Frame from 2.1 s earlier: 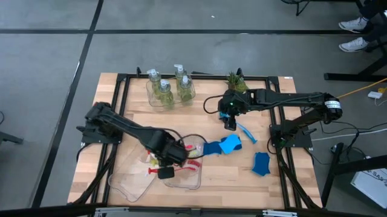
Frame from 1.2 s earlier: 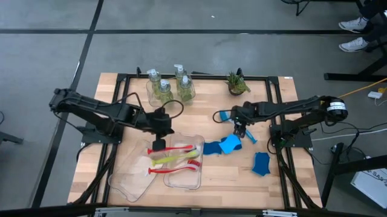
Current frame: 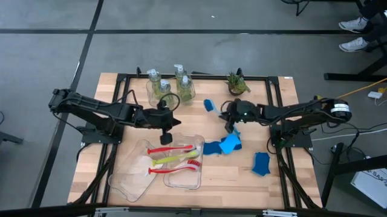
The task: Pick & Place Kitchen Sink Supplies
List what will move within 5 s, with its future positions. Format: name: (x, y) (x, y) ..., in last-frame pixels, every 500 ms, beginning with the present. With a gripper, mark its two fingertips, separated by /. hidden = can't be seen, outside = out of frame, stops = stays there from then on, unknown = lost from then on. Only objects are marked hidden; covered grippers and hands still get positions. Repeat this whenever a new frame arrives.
blue dish brush: (222, 118) (217, 112) (227, 122) (221, 128) (218, 131) (216, 127) (200, 125) (183, 131) (173, 153) (172, 165) (173, 169)
robot's left gripper: (181, 122)/(181, 122) (189, 119)/(190, 121) (207, 116)/(207, 125) (220, 125)/(217, 135) (219, 131)/(217, 136) (218, 130)/(217, 132) (199, 121)/(199, 124) (177, 134)/(178, 137) (166, 156)/(166, 158) (167, 165)/(167, 167) (169, 168)/(170, 171)
robot's right gripper: (219, 116)/(220, 115) (213, 111)/(213, 109) (222, 126)/(221, 124) (215, 132)/(214, 130) (212, 136)/(211, 134) (209, 134)/(206, 129) (208, 131)/(202, 122) (205, 127)/(202, 118) stops

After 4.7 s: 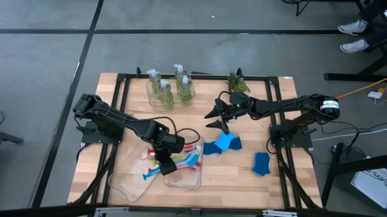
blue dish brush: (173, 166) (173, 171) (173, 177) (174, 178) (174, 178) (174, 171) (186, 149) (188, 143) stops
clear plastic tray: (184, 162) (184, 162) (184, 162) (184, 162) (184, 162) (186, 154) (198, 134) (199, 130) stops
red dish brush: (171, 149) (171, 149) (171, 148) (171, 148) (171, 148) (169, 145) (186, 129) (187, 125) stops
yellow-green dish brush: (176, 158) (176, 158) (176, 157) (176, 157) (176, 157) (177, 151) (191, 133) (193, 127) stops
red dish brush: (175, 168) (176, 168) (176, 167) (176, 167) (176, 167) (178, 160) (192, 139) (193, 134) stops
blue sponge: (225, 140) (225, 140) (225, 140) (225, 140) (225, 140) (226, 140) (235, 139) stops
blue sponge: (212, 148) (212, 148) (212, 148) (212, 148) (212, 148) (212, 148) (221, 147) stops
blue sponge: (232, 143) (232, 143) (232, 143) (232, 143) (232, 143) (233, 143) (241, 142) stops
robot's left gripper: (167, 167)/(167, 169) (171, 168)/(172, 172) (175, 163)/(174, 167) (179, 142)/(179, 143) (183, 141)/(183, 141) (196, 131)/(196, 131) (210, 113)/(210, 113) (207, 113)/(207, 113) (172, 111)/(172, 111) (159, 117)/(159, 117) (158, 119)/(158, 119)
robot's right gripper: (205, 126)/(204, 118) (205, 126)/(204, 118) (206, 126)/(204, 118) (214, 126)/(212, 119) (229, 123)/(229, 123) (231, 124)/(231, 124) (231, 122)/(231, 122) (231, 123)/(231, 122) (229, 124)/(229, 124) (224, 128)/(224, 128) (221, 133)/(221, 133)

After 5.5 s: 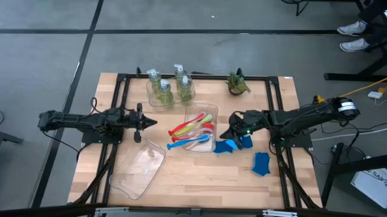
blue sponge: (233, 142) (233, 140) (235, 139) (236, 138) (236, 138) (236, 138) (236, 137) (229, 133) (198, 148) (172, 176) (162, 164)
robot's right gripper: (220, 137)/(220, 137) (225, 150)/(225, 150) (229, 155)/(229, 155) (232, 150)/(232, 150) (231, 147)/(233, 142) (230, 147)/(234, 140) (232, 142)/(232, 142) (229, 140)/(229, 140) (200, 146)/(200, 146) (179, 183)/(179, 183) (168, 173)/(168, 173)

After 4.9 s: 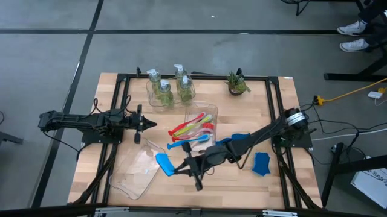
blue sponge: (165, 165) (150, 162) (145, 169) (140, 176) stops
robot's right gripper: (172, 173)/(172, 173) (155, 170)/(155, 170) (149, 165)/(149, 164) (150, 167)/(149, 160) (159, 176)/(157, 165) (184, 179)/(182, 171) (213, 158)/(213, 154) (225, 149)/(226, 146) (223, 149)/(223, 145) (221, 156)/(221, 147) (221, 151)/(221, 147)

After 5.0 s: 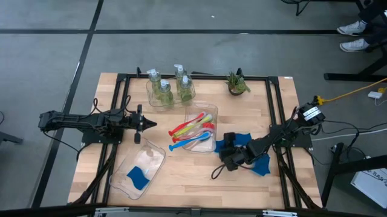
blue sponge: (224, 146) (218, 157) (210, 167) (195, 178) (179, 181) (164, 184) (152, 174) (146, 162) (145, 158) (145, 154) (145, 160)
robot's right gripper: (221, 151)/(221, 147) (219, 153)/(218, 153) (208, 171)/(208, 171) (201, 180)/(201, 180) (182, 184)/(182, 184) (165, 192)/(165, 192) (156, 178)/(156, 177) (151, 162)/(151, 162) (150, 162)/(150, 162) (149, 157)/(147, 152) (152, 163)/(149, 154)

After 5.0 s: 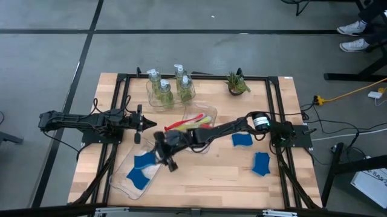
robot's right gripper: (152, 163)/(149, 154) (164, 182)/(161, 174) (169, 175)/(167, 170) (189, 163)/(189, 159) (201, 155)/(201, 150) (201, 155)/(201, 150) (204, 159)/(203, 154) (220, 176)/(220, 172) (234, 156)/(235, 153) (238, 148)/(240, 141) (241, 148)/(240, 138)

